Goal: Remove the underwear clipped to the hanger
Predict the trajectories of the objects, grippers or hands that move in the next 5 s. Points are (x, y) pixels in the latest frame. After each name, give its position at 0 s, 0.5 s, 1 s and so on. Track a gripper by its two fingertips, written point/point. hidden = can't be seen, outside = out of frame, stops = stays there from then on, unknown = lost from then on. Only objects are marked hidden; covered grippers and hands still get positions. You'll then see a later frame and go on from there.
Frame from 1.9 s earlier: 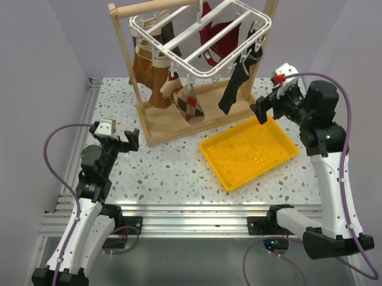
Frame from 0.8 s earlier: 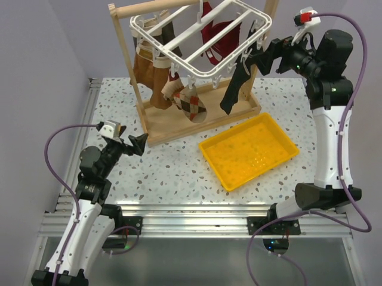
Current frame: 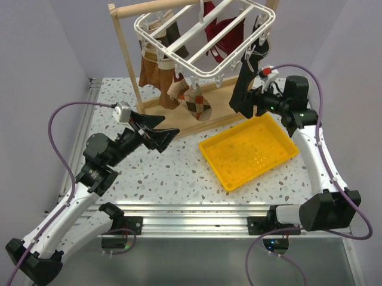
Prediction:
black striped underwear: (248, 70) (244, 71) (244, 71) (245, 74) (252, 76) (253, 79) (251, 82) (248, 82) (245, 84) stops
brown underwear with beige waistband: (159, 74) (155, 74) (155, 74) (155, 74) (156, 73) (156, 70) (155, 67) (155, 65) (154, 61) stops
dark red bra: (224, 32) (222, 33) (223, 33) (222, 33) (227, 33) (228, 33) (228, 33) (231, 33) (233, 34) (231, 35) (235, 35)
argyle sock: (190, 99) (187, 99) (188, 99) (187, 99) (183, 97) (178, 94) (174, 91) (170, 90) (167, 88) stops
dark olive underwear with beige waistband: (169, 36) (166, 35) (167, 35) (166, 35) (170, 35) (173, 34) (174, 31) (177, 30) (178, 32) stops
robot's left gripper: (165, 117)/(178, 128) (184, 117)/(197, 129) (193, 119)/(206, 131) (214, 104)/(229, 115) (231, 92)/(249, 98) (245, 74)/(261, 76) (241, 64)/(257, 58) (236, 72)/(253, 67) (226, 63)/(246, 60) stops
robot's right gripper: (236, 107)/(247, 100) (228, 95)/(238, 91) (234, 88)/(234, 88) (239, 96)/(240, 96) (257, 93)/(257, 93) (257, 90)/(257, 90) (255, 91)/(255, 91) (254, 90)/(254, 90) (249, 92)/(249, 92) stops

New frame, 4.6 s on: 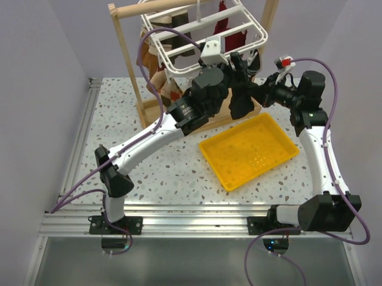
black striped underwear: (245, 85) (243, 85) (245, 85) (249, 85) (245, 85) (243, 87) (241, 90) (238, 96) stops
argyle sock: (166, 89) (167, 89) (169, 89) (169, 91) (170, 91) (168, 91) (170, 92) stops
robot's left gripper: (226, 63)/(245, 60) (229, 62)/(245, 61) (238, 59)/(243, 59) (234, 62)/(250, 62) (217, 69)/(237, 70) (201, 83)/(223, 94) (184, 71)/(204, 95) (161, 84)/(185, 104) (171, 80)/(189, 98) (193, 53)/(205, 71) (209, 58)/(215, 72)
robot's right gripper: (248, 91)/(248, 91) (247, 91)/(247, 91) (247, 90)/(247, 90) (247, 90)/(247, 90) (243, 93)/(243, 93) (235, 100)/(235, 100) (233, 107)/(233, 107) (225, 118)/(225, 118) (229, 116)/(230, 114) stops

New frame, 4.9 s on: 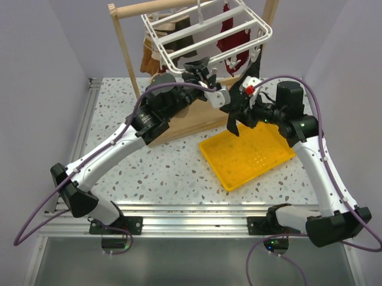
black striped underwear: (239, 97) (239, 98) (237, 98) (226, 106) (221, 103) (228, 97) (221, 101) (227, 92) (227, 93) (226, 94) (232, 98)
brown underwear with beige waistband: (153, 58) (156, 53) (162, 48) (167, 49) (169, 49) (172, 50) stops
dark red bra: (233, 41) (233, 38) (240, 36) (243, 41) (246, 43) (247, 43) (247, 44) (246, 47) (246, 47) (246, 49) (246, 51)
argyle sock: (171, 95) (169, 93) (167, 86) (157, 83) (151, 82) (154, 83) stops
dark olive underwear with beige waistband: (179, 37) (183, 35) (189, 32) (198, 34) (202, 35) (204, 35) stops
robot's left gripper: (209, 58)/(216, 74) (206, 53)/(210, 63) (200, 58)/(201, 61) (173, 57)/(175, 61) (164, 55)/(166, 58) stops
robot's right gripper: (230, 115)/(231, 114) (231, 115)/(232, 114) (238, 108)/(242, 103) (254, 96)/(262, 87) (237, 85)/(243, 71) (242, 66)/(249, 61) (229, 65)/(237, 61) (228, 57)/(236, 54) (231, 52)/(235, 50) (231, 52)/(236, 50) (231, 51)/(240, 49)

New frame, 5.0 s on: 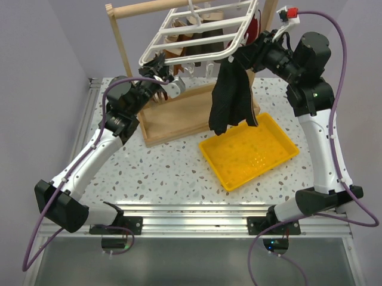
black striped underwear: (232, 99) (225, 137) (225, 138) (225, 138) (225, 138) (226, 137) (247, 137) (259, 144) (255, 150) stops
brown underwear with beige waistband: (173, 51) (173, 51) (173, 51) (172, 51) (171, 51) (171, 52) (171, 52) (171, 52) (167, 52) (156, 58) (161, 54)
dark red bra: (246, 51) (244, 54) (244, 54) (244, 55) (242, 55) (240, 55) (241, 55) (241, 55) (239, 57) (233, 57) (236, 47)
argyle sock: (155, 84) (156, 84) (156, 85) (155, 85) (153, 84) (152, 84) (152, 84) (153, 84) (149, 83) (149, 84) (160, 96)
dark olive underwear with beige waistband: (204, 37) (204, 37) (204, 38) (204, 38) (203, 39) (202, 39) (202, 39) (202, 39) (198, 41) (187, 47) (185, 46)
robot's left gripper: (165, 55)/(167, 58) (165, 55)/(167, 58) (164, 54)/(167, 57) (161, 54)/(166, 59) (160, 55)/(165, 60) (160, 55)/(165, 60) (160, 55)/(166, 61) (160, 55)/(166, 61) (157, 53)/(168, 65) (149, 51)/(170, 75) (116, 71)/(145, 89)
robot's right gripper: (233, 50)/(237, 49) (229, 52)/(244, 48) (239, 101)/(258, 83) (233, 147)/(239, 127) (224, 150)/(229, 134) (231, 139)/(231, 139) (261, 115)/(261, 115) (269, 139)/(270, 138) (259, 146)/(274, 133) (252, 143)/(267, 130) (243, 124)/(252, 102)

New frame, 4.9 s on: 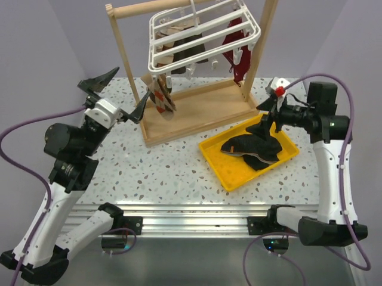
white clip hanger: (202, 33) (202, 34) (202, 34) (202, 33) (202, 33) (204, 31) (206, 23) (205, 21) (204, 23) stops
brown underwear with beige waistband: (162, 54) (155, 60) (155, 68) (154, 74) (155, 74) (159, 78) (169, 88) (171, 96) (171, 89) (174, 93) (173, 92)
dark red bra: (237, 48) (232, 44) (228, 39) (226, 38) (226, 37) (225, 33) (212, 29) (201, 28) stops
argyle sock: (159, 95) (163, 97) (170, 99) (173, 101) (174, 100) (184, 101) (209, 97) (212, 96) (208, 98) (214, 99) (213, 99)
dark olive underwear with beige waistband: (186, 46) (177, 46) (173, 43) (171, 44) (172, 43) (170, 41) (157, 48) (148, 56) (146, 49) stops
robot's left gripper: (121, 67)/(150, 89) (137, 80)/(157, 79) (148, 69)/(153, 56) (156, 66)/(160, 54) (159, 59)/(160, 54) (166, 60)/(167, 57) (189, 65)/(190, 63) (199, 69)/(200, 67) (205, 71)/(206, 69) stops
robot's right gripper: (246, 129)/(256, 108) (232, 108)/(241, 85) (232, 112)/(241, 91) (233, 114)/(243, 92) (235, 111)/(245, 87) (234, 90)/(246, 65) (233, 85)/(245, 61) (222, 80)/(237, 52) (215, 78)/(225, 50) (211, 74)/(217, 52) (214, 65)/(216, 55)

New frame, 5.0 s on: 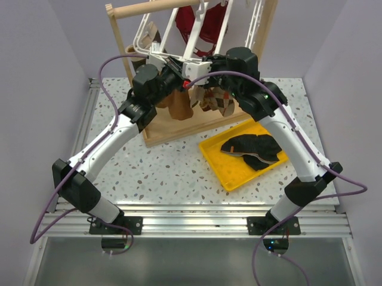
white clip hanger: (202, 21) (193, 20) (195, 21) (195, 20) (194, 20) (194, 21) (196, 23) stops
brown underwear with beige waistband: (173, 92) (174, 95) (186, 99) (181, 97) (179, 97) (178, 96) (175, 94) (174, 90) (174, 93) (176, 98) (176, 100)
dark red bra: (202, 26) (177, 25) (177, 30) (176, 29) (174, 29) (176, 29) (188, 30) stops
argyle sock: (213, 99) (217, 92) (230, 90) (222, 91) (221, 91) (221, 90) (215, 94) (219, 93) (212, 97) (211, 97) (214, 93)
dark olive underwear with beige waistband: (145, 50) (142, 55) (146, 72) (147, 74) (144, 73) (143, 71) (145, 66) (143, 61) (142, 62) (143, 61) (149, 63)
robot's left gripper: (204, 70)/(205, 68) (179, 69)/(183, 64) (153, 82)/(168, 84) (157, 77)/(173, 80) (154, 78)/(172, 78) (144, 85)/(159, 80) (146, 74)/(166, 76) (142, 65)/(161, 67) (148, 59)/(163, 60) (152, 55)/(152, 55) (137, 65)/(162, 69)
robot's right gripper: (214, 65)/(216, 55) (227, 61)/(228, 53) (234, 58)/(236, 50) (233, 59)/(236, 51) (231, 61)/(234, 53) (230, 61)/(232, 54) (222, 65)/(225, 57) (220, 66)/(223, 58) stops

